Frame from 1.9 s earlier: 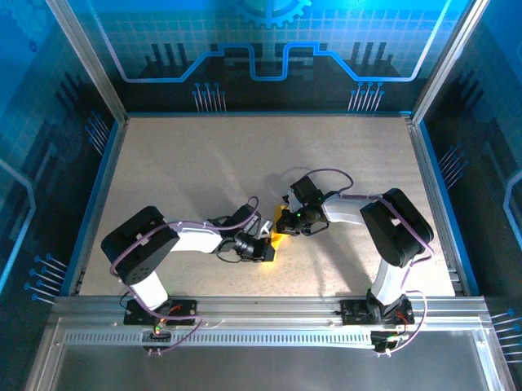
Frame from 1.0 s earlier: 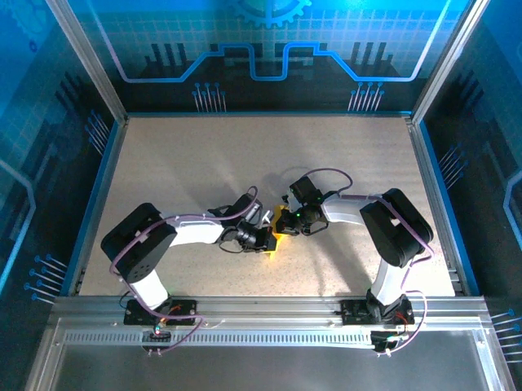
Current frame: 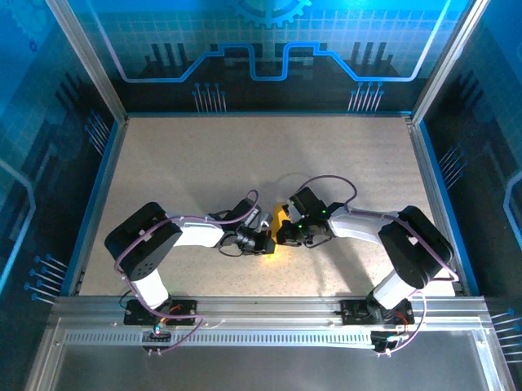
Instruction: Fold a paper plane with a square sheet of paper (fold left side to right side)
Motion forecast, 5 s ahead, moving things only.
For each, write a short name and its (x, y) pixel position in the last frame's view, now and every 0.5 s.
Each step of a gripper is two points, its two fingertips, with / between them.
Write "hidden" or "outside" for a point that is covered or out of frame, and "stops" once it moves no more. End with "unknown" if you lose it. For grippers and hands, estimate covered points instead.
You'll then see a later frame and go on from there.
yellow paper plane: (277, 228) (277, 228) (277, 228) (277, 229) (276, 229) (276, 229) (276, 228) (275, 226) (275, 224) (277, 220) (278, 210)
robot's left gripper: (274, 252)/(275, 252) (274, 252)/(274, 252) (275, 252)/(275, 252) (275, 252)/(275, 252) (279, 247)/(279, 247) (277, 250)/(277, 250) (273, 259)/(273, 259) (253, 231)/(263, 230) (225, 226)/(241, 223) (218, 225)/(236, 223) (205, 176)/(234, 184)
robot's right gripper: (278, 243)/(279, 243) (278, 244)/(279, 244) (280, 242)/(280, 243) (281, 235)/(281, 235) (281, 235)/(281, 236) (280, 235)/(280, 235) (277, 233)/(278, 233) (277, 209)/(290, 209) (266, 219)/(289, 215) (276, 219)/(284, 217) (293, 206)/(293, 206)

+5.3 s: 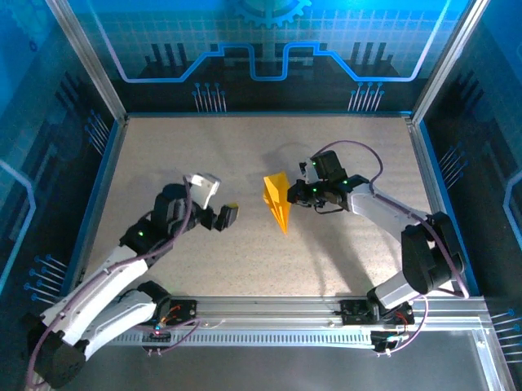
yellow paper plane: (277, 198) (277, 208) (282, 209) (282, 209) (282, 209) (283, 209) (284, 205) (284, 198) stops
robot's right gripper: (288, 198)/(288, 199) (286, 206)/(287, 206) (289, 208)/(296, 210) (283, 207)/(295, 208) (279, 215)/(290, 216) (279, 216)/(288, 216) (282, 218)/(286, 217) (283, 203)/(286, 203) (285, 203)/(291, 203) (279, 202)/(293, 202) (278, 199)/(294, 199)

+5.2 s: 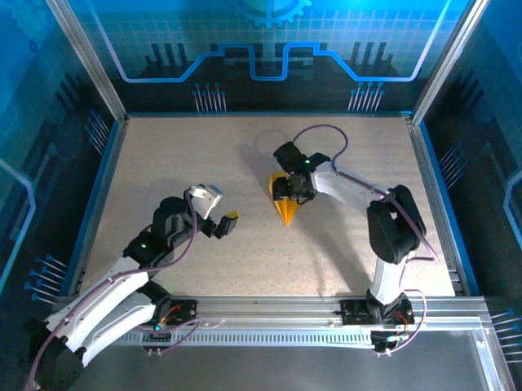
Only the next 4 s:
robot's left gripper: (211, 191)/(235, 211) (209, 190)/(234, 210) (207, 190)/(233, 209) (207, 189)/(233, 208) (169, 194)/(200, 198) (175, 194)/(205, 197) (168, 188)/(196, 188) (171, 186)/(197, 186) (170, 182)/(197, 182)
robot's right gripper: (280, 196)/(299, 196) (337, 190)/(369, 194) (361, 204)/(391, 210) (351, 186)/(380, 188) (343, 176)/(371, 176) stops

